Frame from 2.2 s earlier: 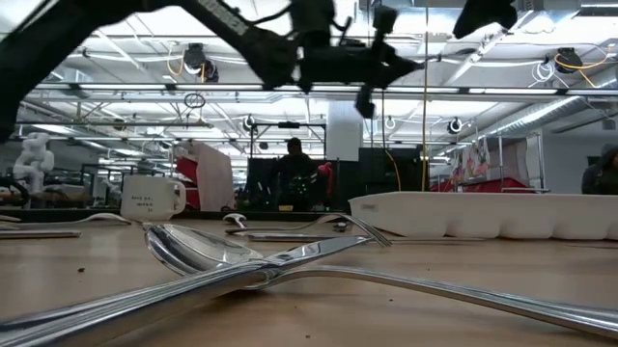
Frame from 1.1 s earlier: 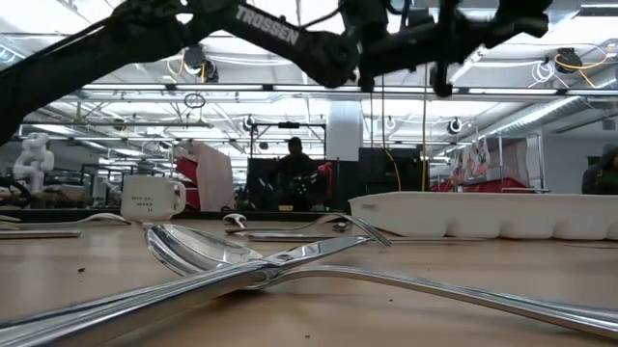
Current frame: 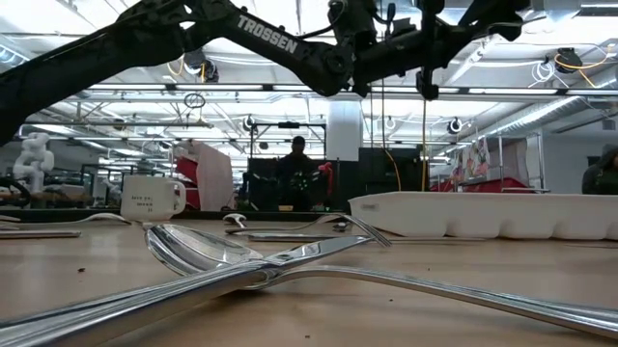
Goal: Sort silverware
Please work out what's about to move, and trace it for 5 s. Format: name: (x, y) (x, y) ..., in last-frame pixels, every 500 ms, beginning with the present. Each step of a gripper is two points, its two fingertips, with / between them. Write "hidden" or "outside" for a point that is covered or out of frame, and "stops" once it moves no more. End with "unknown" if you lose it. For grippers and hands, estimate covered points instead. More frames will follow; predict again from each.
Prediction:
silver fork: (512, 24) (509, 35) (501, 45) (497, 54) (499, 62) (511, 72) (509, 78) (515, 119) (534, 138) (564, 162) (560, 184)
robot's left gripper: (479, 18)/(479, 18) (477, 21)/(477, 21) (474, 25)/(476, 16) (480, 33)/(482, 8) (472, 44)/(470, 18) (436, 71)/(437, 50) (381, 67)/(390, 54) (323, 35)/(333, 26) (261, 36)/(271, 22) (256, 55)/(263, 38) (255, 55)/(263, 39)
robot's right gripper: (457, 29)/(460, 42) (452, 45)/(452, 46) (455, 40)/(455, 40) (457, 42)/(457, 42) (458, 43)/(458, 43) (472, 52)/(472, 52) (467, 65)/(467, 65) (479, 114)/(479, 114) (491, 130)/(491, 130) (499, 151)/(499, 151) (499, 169)/(499, 169)

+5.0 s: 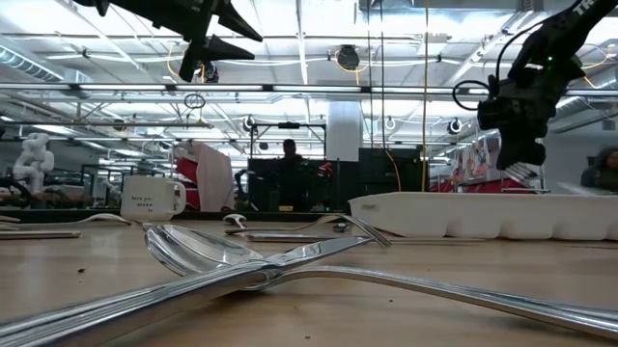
silver fork: (560, 184) (526, 148) (523, 144) (552, 153) (580, 147) (577, 162) (572, 177) (572, 188) (572, 196) hidden hidden
robot's right gripper: (499, 169)/(499, 169) (471, 137)/(471, 137) (475, 132)/(475, 132) (526, 138)/(526, 138) (539, 134)/(539, 134) (524, 147)/(524, 147) (520, 151)/(520, 151) (526, 169)/(526, 169) (527, 176)/(527, 176) (531, 177)/(530, 179) (533, 176)/(532, 179)

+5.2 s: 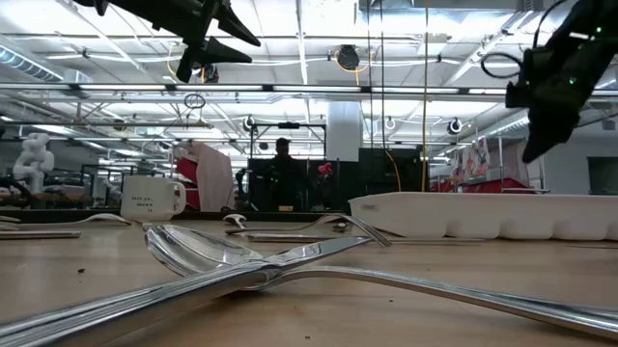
silver table knife: (606, 248) (606, 248) (606, 248) (606, 248) (606, 248) (606, 248) (603, 248) (595, 248) (566, 200) (526, 151) (462, 91)
robot's left gripper: (253, 58)/(261, 43) (255, 57)/(262, 40) (262, 39)/(267, 18) (261, 11)/outside outside outside outside (253, 4)/outside outside outside outside
robot's right gripper: (523, 159)/(523, 162) (482, 35)/(481, 45) outside (433, 41)/(427, 57) outside outside/(615, 209) outside/(610, 273) outside (606, 207)/(606, 207) (518, 127)/(518, 127) (447, 52)/(447, 52)

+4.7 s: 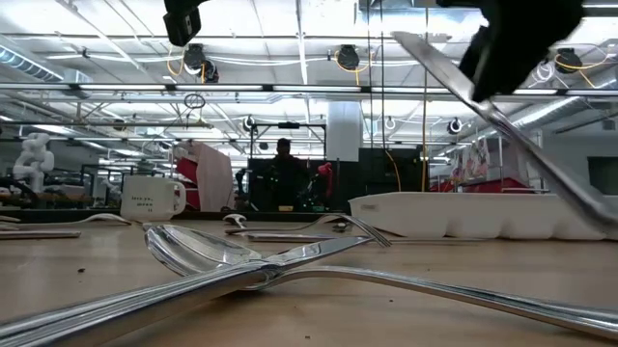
silver table knife: (510, 132) (442, 98) (393, 117) (394, 171) (404, 195) (407, 200) hidden hidden hidden hidden hidden
robot's left gripper: outside outside outside outside (247, 5)/outside (248, 4)/outside (248, 5)/outside (225, 61)/(226, 40) (264, 135)/(256, 124) (309, 188)/(296, 186) (323, 221)/(309, 224)
robot's right gripper: (473, 98)/(473, 98) (426, 52)/(426, 52) (383, 98)/(383, 98) (381, 161)/(381, 161) (398, 182)/(398, 182) (399, 182)/(401, 189) (396, 181)/(401, 194) (369, 114)/(370, 128) (378, 21)/(376, 37) outside outside

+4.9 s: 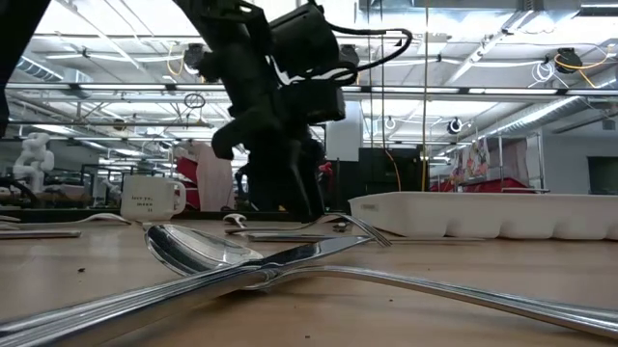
silver fork: (314, 227) (316, 228) (297, 155) hidden hidden hidden hidden hidden (482, 13) (492, 87) (512, 146)
silver table knife: (359, 240) (379, 240) stops
robot's left gripper: (320, 217)/(305, 219) (328, 245)/(323, 246) (331, 152)/(331, 152) outside outside outside outside outside outside outside outside
robot's right gripper: outside outside outside outside outside outside outside outside outside (464, 86)/(464, 86) (473, 145)/(473, 145)

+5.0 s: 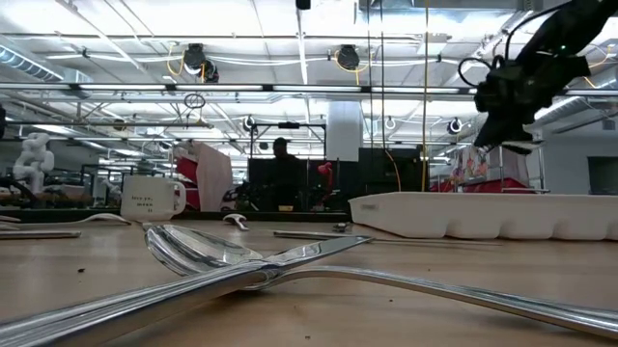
silver fork: (512, 146) (526, 91) (546, 134) (573, 164) (572, 162) (517, 104) (569, 103) (573, 133) (570, 155) (565, 173) (494, 116)
robot's right gripper: (473, 145)/(473, 145) (490, 88)/(490, 88) (511, 121)/(511, 121) (550, 158)/(550, 158) (537, 178)/(537, 178) (481, 104)/(481, 104) (520, 100)/(520, 100) (532, 127)/(532, 127) (511, 140)/(511, 140) (504, 151)/(504, 151) (467, 105)/(467, 106)

